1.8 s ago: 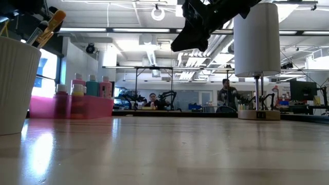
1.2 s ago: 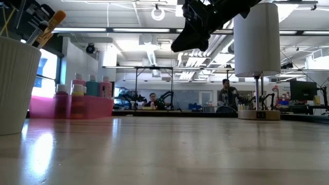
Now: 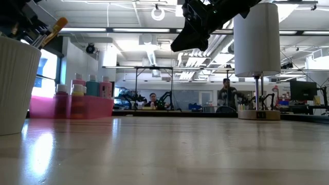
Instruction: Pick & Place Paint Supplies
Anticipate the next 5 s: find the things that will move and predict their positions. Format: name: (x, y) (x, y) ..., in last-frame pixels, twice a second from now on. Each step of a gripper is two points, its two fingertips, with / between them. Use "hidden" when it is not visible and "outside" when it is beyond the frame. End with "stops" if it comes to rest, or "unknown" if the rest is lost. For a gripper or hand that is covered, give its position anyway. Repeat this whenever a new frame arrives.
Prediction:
robot's left gripper: (26, 23)/(19, 17) (21, 22)/(13, 15) (22, 21)/(13, 14) (31, 18)/outside outside outside (89, 9)/(89, 9) (109, 27)/(109, 27) (114, 35)/(114, 35) (112, 35)/(112, 35) (114, 38)/(114, 38)
robot's right gripper: (172, 46)/(173, 49) (172, 45)/(173, 49) (172, 44)/(173, 48) (172, 44)/(173, 48) (171, 42)/(172, 46) (172, 36)/(171, 41) (174, 38)/(173, 43) (176, 41)/(175, 45) (179, 47)/(178, 51) (179, 42)/(178, 46) (194, 32)/(193, 36)

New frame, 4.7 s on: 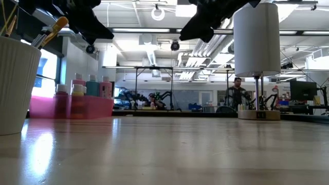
robot's left gripper: (113, 37)/(113, 36) (115, 38)/(115, 37) (122, 48)/(122, 48) (131, 44)/(131, 44) (147, 51)/(147, 51) (161, 67)/(161, 67) (161, 80)/(161, 80) (161, 79)/(161, 79) (161, 93)/(161, 93) (147, 95)/(147, 95) (144, 96)/(144, 96)
robot's right gripper: (181, 35)/(180, 39) (199, 33)/(199, 37) (204, 33)/(204, 33) (216, 28)/(216, 28) (222, 36)/(222, 36) (223, 44)/(223, 44) (223, 46)/(223, 46) stops

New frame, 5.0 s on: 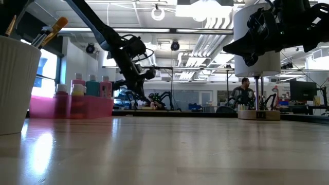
robot's left gripper: (144, 96)/(144, 96) (151, 105)/(151, 105) (155, 104)/(155, 104) (146, 107)/(146, 107) (152, 106)/(152, 106) (149, 106)/(149, 106) (147, 113)/(147, 113) (146, 114)/(146, 114) (145, 117)/(145, 117) (144, 107)/(144, 107) (131, 108)/(131, 108)
robot's right gripper: (223, 49)/(223, 49) (223, 50)/(223, 50) (223, 50)/(223, 50) (222, 51)/(222, 51) (222, 52)/(222, 53) (223, 52)/(223, 52) (222, 48)/(222, 48) (222, 47)/(222, 47) (222, 43)/(222, 43) stops

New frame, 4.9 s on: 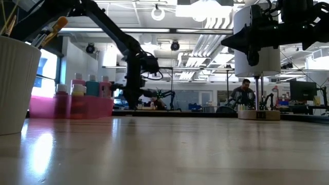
small flat pale piece: (129, 115) (129, 115) (129, 115) (129, 115) (130, 115) (136, 115) (138, 116) (138, 116) (142, 116) (150, 116) (150, 116)
robot's left gripper: (131, 109)/(131, 109) (128, 109)/(128, 109) (133, 108)/(133, 108) (127, 115)/(127, 115) (130, 115)/(130, 115) (147, 111)/(147, 111) (136, 106)/(136, 106) (133, 108)/(133, 108) (130, 114)/(130, 114) (140, 116)/(140, 116) (148, 113)/(148, 113)

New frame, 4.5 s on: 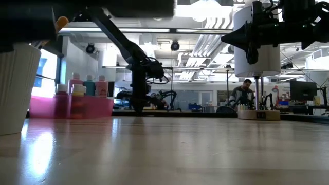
robot's left gripper: (140, 116)/(140, 116) (148, 113)/(148, 113) (164, 97)/(164, 97) (165, 96)/(165, 96) (165, 96)/(165, 96) (167, 96)/(167, 96) (175, 92)/(175, 92) (179, 87)/(179, 87) (175, 70)/(175, 70) (167, 92)/(167, 92) (153, 101)/(153, 101)

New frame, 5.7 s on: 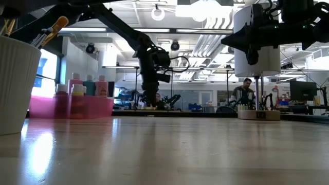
robot's left gripper: (154, 106)/(154, 106) (152, 110)/(153, 110) (151, 115)/(151, 116) (148, 116)/(148, 117) (144, 108)/(144, 109) (142, 109)/(143, 109) (143, 114)/(144, 113) (143, 115)/(144, 115) (147, 115)/(148, 116) (145, 117)/(146, 117) (140, 117)/(140, 117)
robot's right gripper: (222, 41)/(222, 41) (222, 40)/(222, 40) (222, 39)/(222, 39) (222, 38)/(222, 38) (222, 38)/(222, 38) (222, 38)/(222, 38) (222, 37)/(222, 37) (222, 37)/(222, 37) (222, 37)/(222, 37) (222, 37)/(222, 37) (222, 31)/(222, 31)

